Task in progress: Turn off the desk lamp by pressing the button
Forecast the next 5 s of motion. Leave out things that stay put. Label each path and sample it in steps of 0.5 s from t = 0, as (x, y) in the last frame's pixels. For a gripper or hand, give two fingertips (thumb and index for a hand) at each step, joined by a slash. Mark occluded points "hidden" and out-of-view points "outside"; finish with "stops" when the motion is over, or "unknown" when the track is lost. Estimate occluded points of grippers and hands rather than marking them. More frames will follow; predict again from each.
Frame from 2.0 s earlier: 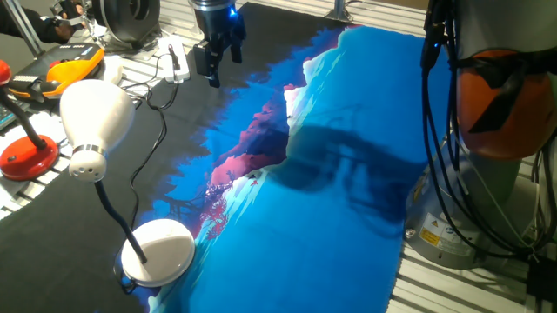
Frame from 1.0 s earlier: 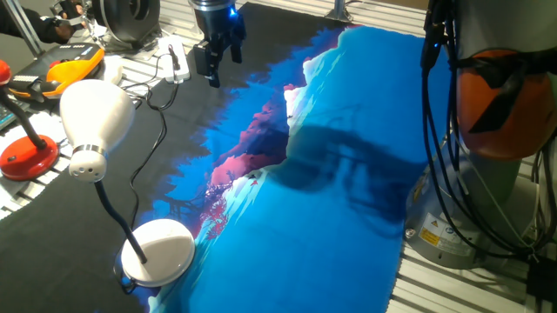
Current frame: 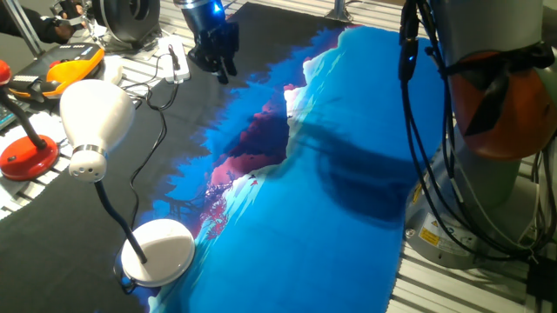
operator's hand: (71, 26)/(81, 10) (71, 26)/(80, 10) (70, 25)/(80, 10) (66, 21)/(78, 9) (54, 3)/(64, 1) outside outside (41, 7)/(47, 2) (35, 11)/(40, 4) (33, 16)/(38, 9) (32, 17)/(38, 11)
gripper: (224, 81)/(233, 73) (228, 78)/(228, 78) (228, 77)/(228, 77) (228, 78)/(228, 78) (227, 78)/(227, 78) (226, 79)/(226, 79) (218, 89)/(218, 89) (209, 115)/(209, 115) (198, 132)/(198, 132) (182, 154)/(182, 154) (173, 161)/(173, 161)

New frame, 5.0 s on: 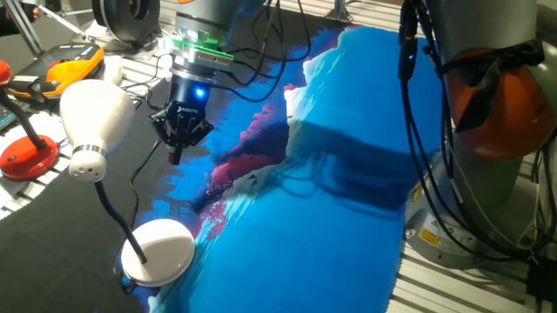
gripper: (173, 161)/(173, 161) (173, 160)/(173, 160) (173, 160)/(173, 160) (172, 169)/(172, 169) (172, 194)/(172, 194) (173, 196)/(173, 196) (173, 196)/(173, 196) (173, 196)/(173, 196) (173, 196)/(173, 196) (168, 206)/(168, 206) (163, 221)/(163, 221)

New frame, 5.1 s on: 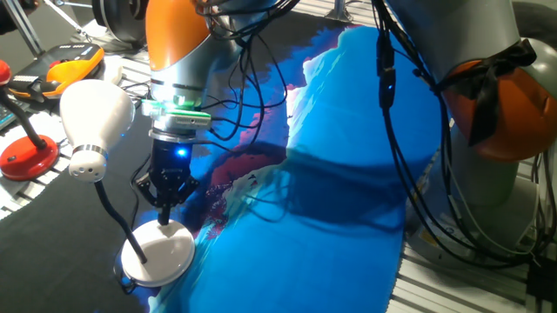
gripper: (163, 222)/(163, 222) (165, 225)/(165, 225) (166, 228)/(166, 228) (167, 229)/(167, 229) (167, 229)/(167, 229) (168, 229)/(168, 229) (170, 220)/(170, 220) (178, 198)/(178, 198) (187, 175)/(187, 175) (199, 165)/(199, 165) (200, 165)/(200, 165)

